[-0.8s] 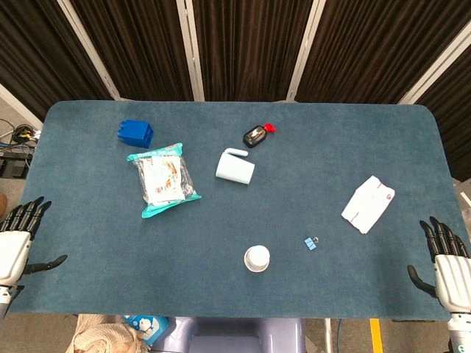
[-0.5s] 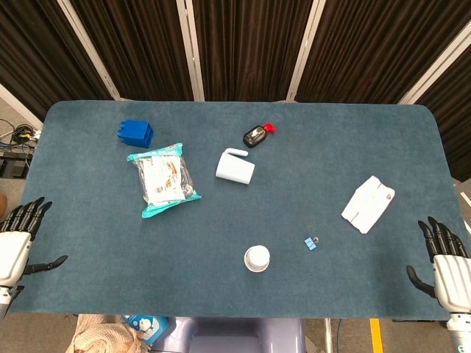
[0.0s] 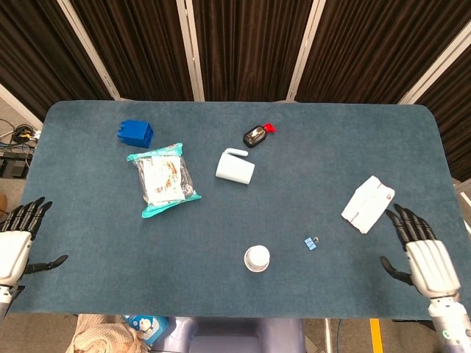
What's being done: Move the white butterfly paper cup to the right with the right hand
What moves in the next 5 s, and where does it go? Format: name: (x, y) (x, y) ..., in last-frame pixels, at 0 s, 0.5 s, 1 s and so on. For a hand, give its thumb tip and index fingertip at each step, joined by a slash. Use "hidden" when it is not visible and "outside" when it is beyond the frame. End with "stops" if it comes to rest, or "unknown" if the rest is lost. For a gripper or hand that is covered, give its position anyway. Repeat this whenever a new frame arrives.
white butterfly paper cup: (257, 258) (257, 258) (257, 258) (257, 258) (257, 258) (262, 260) (272, 252) (297, 241) (307, 238) (310, 239) (311, 241)
right robot hand: (382, 257)/(386, 210) (325, 264)/(311, 223) (277, 270)/(248, 234) (265, 271)/(239, 238) (261, 275)/(242, 251) (260, 276)/(252, 263) (264, 265)/(260, 256) (287, 251)/(284, 243) (297, 249)/(294, 240) (301, 249)/(297, 238) (313, 249)/(301, 223)

